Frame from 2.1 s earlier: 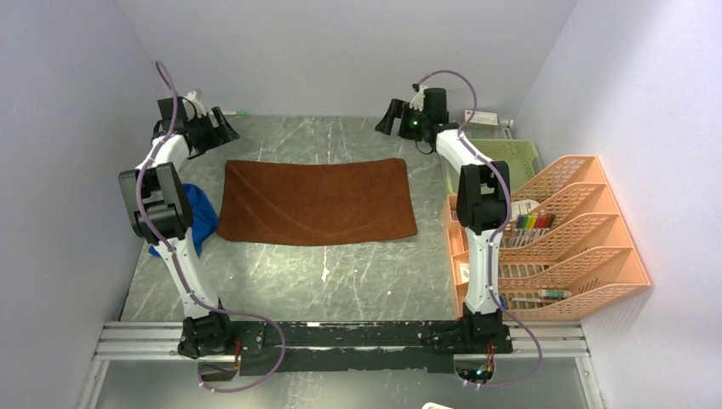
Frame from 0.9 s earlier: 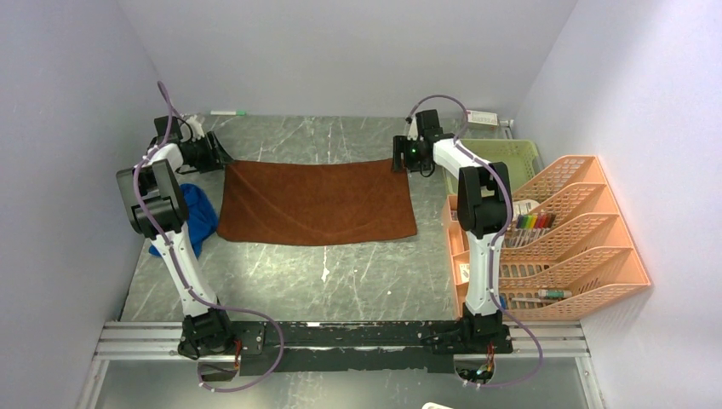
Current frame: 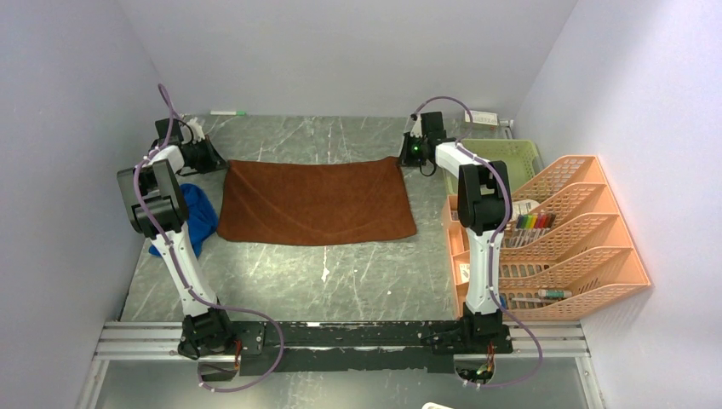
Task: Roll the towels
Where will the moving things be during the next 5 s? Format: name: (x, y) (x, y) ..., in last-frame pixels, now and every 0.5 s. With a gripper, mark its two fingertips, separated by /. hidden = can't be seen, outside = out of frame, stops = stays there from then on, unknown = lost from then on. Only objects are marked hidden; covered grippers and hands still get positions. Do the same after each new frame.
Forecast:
brown towel: (317, 202) (317, 202) (317, 202) (317, 202) (318, 199) (322, 183) (322, 178) (323, 180) (323, 186) stops
robot's left gripper: (231, 166)/(231, 166) (228, 166)/(234, 163) (231, 166)/(239, 163) (233, 165)/(234, 165) (232, 163)/(232, 163) (233, 143)/(233, 143) (237, 140)/(237, 140) (231, 148)/(231, 148) (230, 175)/(230, 175) (228, 182)/(228, 182) (230, 195)/(230, 195)
robot's right gripper: (397, 164)/(398, 164) (396, 160)/(405, 161) (397, 159)/(408, 160) (396, 162)/(405, 161) (399, 161)/(400, 160) (409, 134)/(410, 134) (415, 140)/(416, 140) (420, 137)/(421, 137) (417, 176)/(418, 176) (419, 179)/(420, 179) (421, 184)/(422, 184)

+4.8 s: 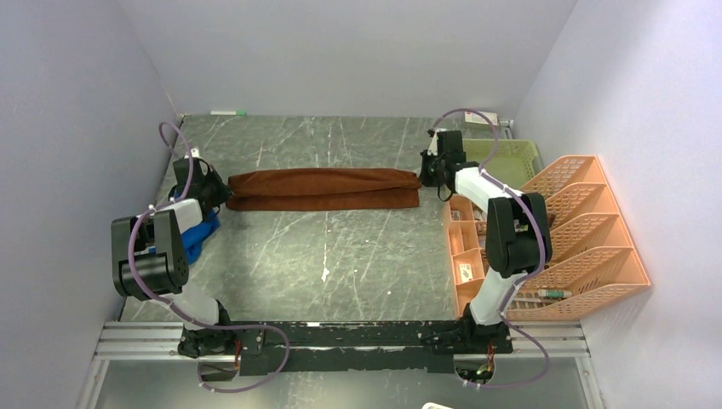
robot's left gripper: (230, 191)/(230, 191) (228, 194)/(228, 194) (225, 188)/(225, 188) (206, 181)/(230, 168) (242, 162)/(261, 159) (265, 172)/(285, 174) (265, 193)/(285, 194) (261, 205)/(283, 205) (210, 187)/(230, 178) (223, 192)/(239, 185) (243, 197)/(244, 196)
robot's right gripper: (420, 180)/(421, 180) (422, 190)/(423, 190) (418, 193)/(424, 193) (411, 178)/(431, 179) (372, 173)/(392, 167) (356, 188)/(376, 181) (361, 201)/(381, 193) (363, 216)/(383, 207) (379, 191)/(400, 188) (377, 197)/(396, 195) (378, 199)/(397, 196)

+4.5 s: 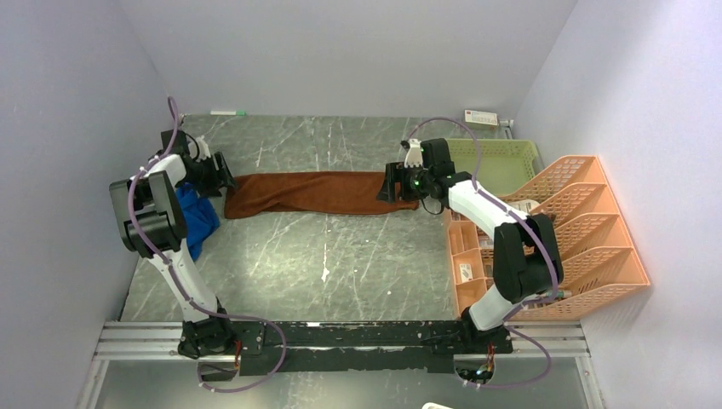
brown towel: (322, 193) (316, 193) (310, 192) (294, 189) (291, 188) (312, 191) (319, 192) (300, 187) (287, 187) (301, 188) (313, 191)
robot's left gripper: (223, 194)/(240, 187) (244, 197)/(244, 197) (227, 187)/(227, 187) (182, 161)/(182, 161) (243, 143)/(243, 143) (316, 167)/(316, 167) (345, 179)/(345, 179) (230, 143)/(230, 143) (204, 153)/(204, 153) (257, 149)/(257, 149) (313, 181)/(313, 181)
robot's right gripper: (377, 197)/(396, 195) (378, 199)/(398, 196) (389, 186)/(412, 184) (388, 192)/(410, 189) (385, 197)/(407, 194) (402, 195)/(426, 194) (408, 194)/(433, 194) (406, 194)/(430, 194) stops

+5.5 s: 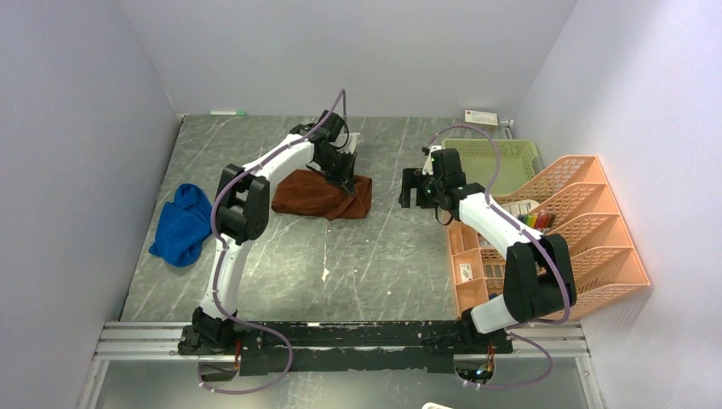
brown towel: (323, 194) (324, 194) (326, 193) (327, 193) (328, 195) (330, 197) (331, 199) (333, 201) (334, 203) stops
robot's left gripper: (355, 193)/(355, 193) (357, 184)/(357, 184) (360, 181)/(360, 181) (360, 170)/(360, 170) (352, 182)/(372, 177) (285, 146)/(305, 138) (286, 192)/(302, 184) (285, 200)/(299, 193) (285, 200)/(298, 194) (282, 200)/(294, 193) (277, 199)/(290, 192)
robot's right gripper: (400, 200)/(427, 199) (401, 202)/(427, 202) (400, 203)/(426, 203) (400, 205)/(426, 204) (399, 206)/(425, 206) (373, 181)/(397, 180) (334, 169)/(360, 162) (334, 180)/(358, 169) (345, 180)/(356, 173) (364, 192)/(365, 191) (358, 206)/(386, 195)

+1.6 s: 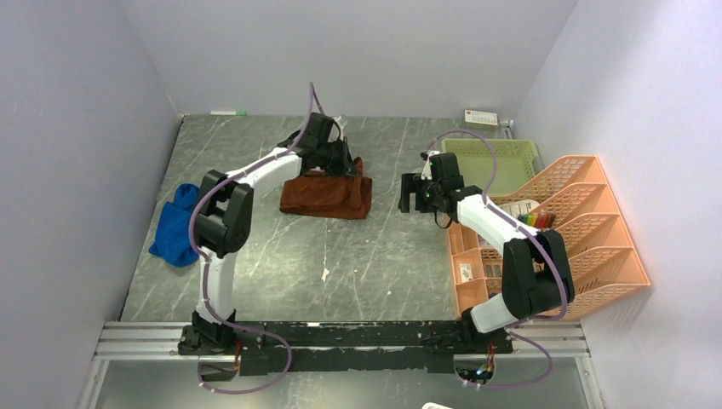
brown towel: (327, 193) (329, 195) (330, 197) (331, 199) (333, 201) (334, 204) (336, 206) (337, 208) (339, 210) stops
robot's left gripper: (360, 175)/(360, 175) (349, 175)/(369, 169) (286, 164)/(304, 156) (285, 197)/(301, 189) (285, 200)/(299, 193) (285, 200)/(297, 194) (280, 200)/(292, 193) (275, 198)/(289, 190) (278, 188)/(290, 182) stops
robot's right gripper: (400, 205)/(426, 204) (396, 205)/(423, 204) (360, 168)/(386, 165) (333, 172)/(359, 163) (337, 181)/(358, 170) (348, 178)/(353, 175) (368, 195)/(369, 195) (363, 208)/(393, 198) (358, 189)/(379, 188) (369, 198)/(385, 198) (376, 195)/(377, 195)

